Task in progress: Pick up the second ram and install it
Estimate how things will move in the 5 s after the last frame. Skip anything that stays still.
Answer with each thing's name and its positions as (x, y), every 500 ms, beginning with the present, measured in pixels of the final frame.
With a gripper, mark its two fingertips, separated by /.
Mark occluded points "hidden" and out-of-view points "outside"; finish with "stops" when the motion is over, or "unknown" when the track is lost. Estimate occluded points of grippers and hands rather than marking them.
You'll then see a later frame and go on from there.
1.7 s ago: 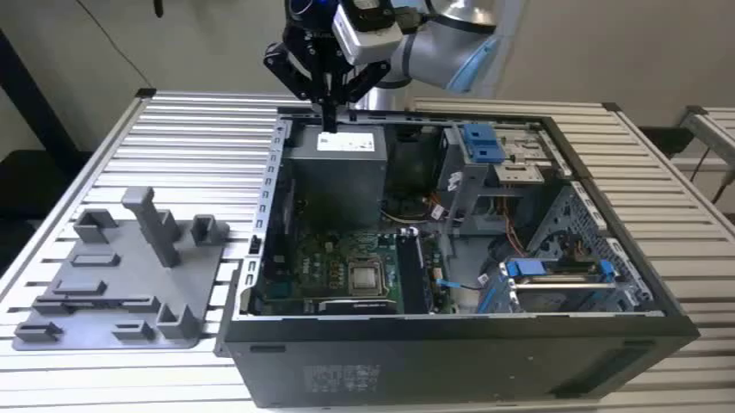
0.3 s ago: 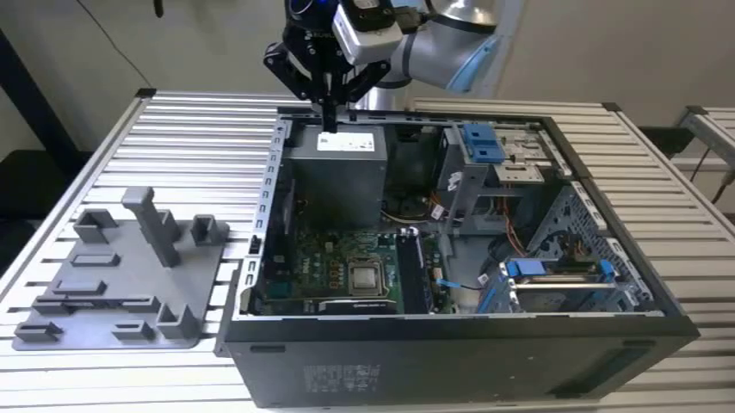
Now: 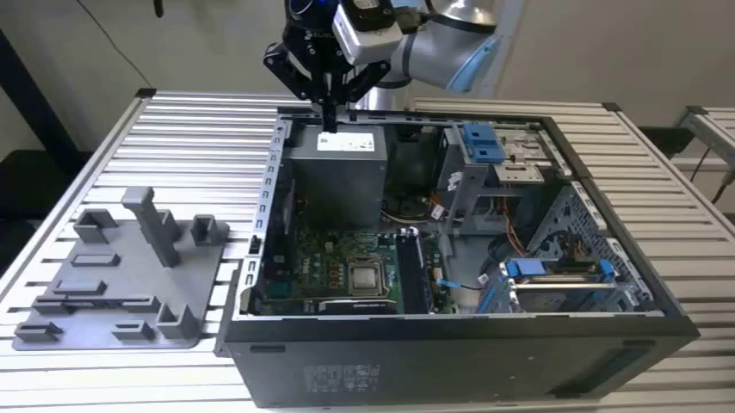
gripper: (330, 128)/(329, 128) (330, 128)/(329, 128) (322, 128)/(321, 128) (309, 128)/(309, 128) (295, 128)/(295, 128) (280, 128)/(280, 128) (262, 128)/(262, 128) (247, 129)/(247, 129) (234, 130)/(234, 130) (222, 132)/(222, 132) (209, 134)/(209, 134)

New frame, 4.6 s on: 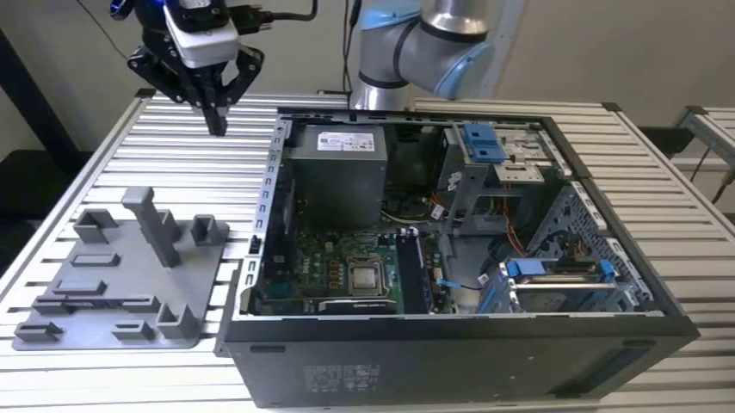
gripper: (220, 132)/(219, 132) (207, 134)/(207, 134) (195, 136)/(195, 136) (177, 137)/(177, 137) (158, 138)/(157, 138) (142, 139)/(141, 139) (126, 140)/(126, 140) (107, 142)/(107, 142) (90, 142)/(89, 142) (75, 143)/(75, 143) (75, 143)/(74, 143)

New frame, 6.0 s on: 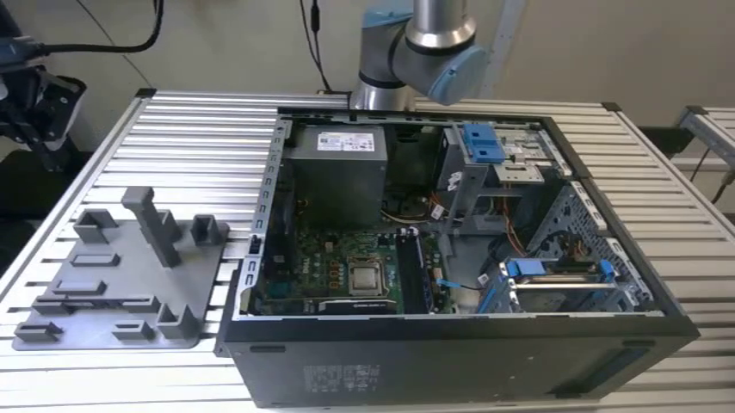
gripper: (60, 167)/(60, 167) (52, 182)/(51, 182) (45, 194)/(45, 194) stops

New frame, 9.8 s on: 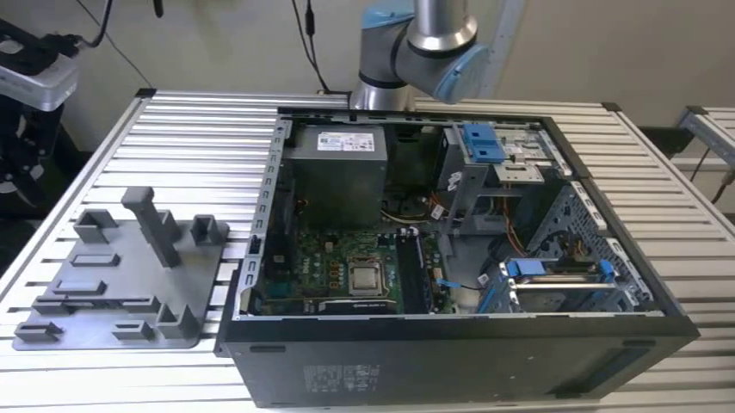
gripper: (37, 203)/(36, 204) (37, 206)/(37, 206) (38, 207)/(37, 208) (39, 208)/(38, 209) (40, 210)/(39, 210) (40, 211)/(39, 212) (40, 211)/(39, 212) (40, 211)/(39, 212) (42, 209)/(37, 214) (47, 202)/(31, 221) (49, 200)/(30, 224)

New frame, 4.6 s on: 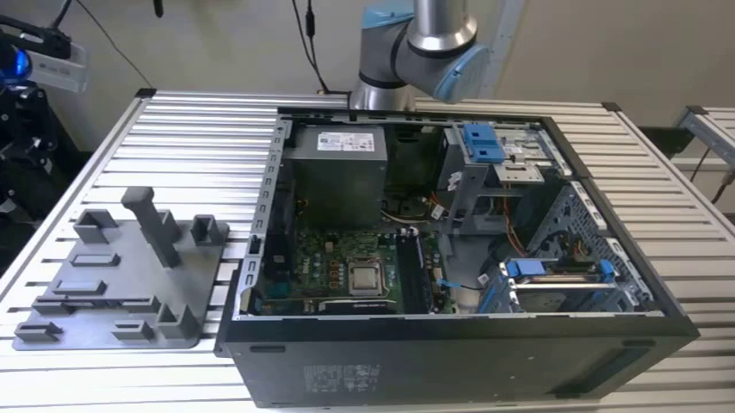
gripper: (48, 200)/(29, 223) (50, 201)/(30, 225) (55, 206)/(36, 230) (60, 212)/(42, 236) (64, 217)/(46, 241) (68, 222)/(51, 246) (71, 226)/(54, 250) (73, 231)/(57, 254) (77, 235)/(61, 259) (79, 238)/(64, 262) (81, 241)/(67, 265)

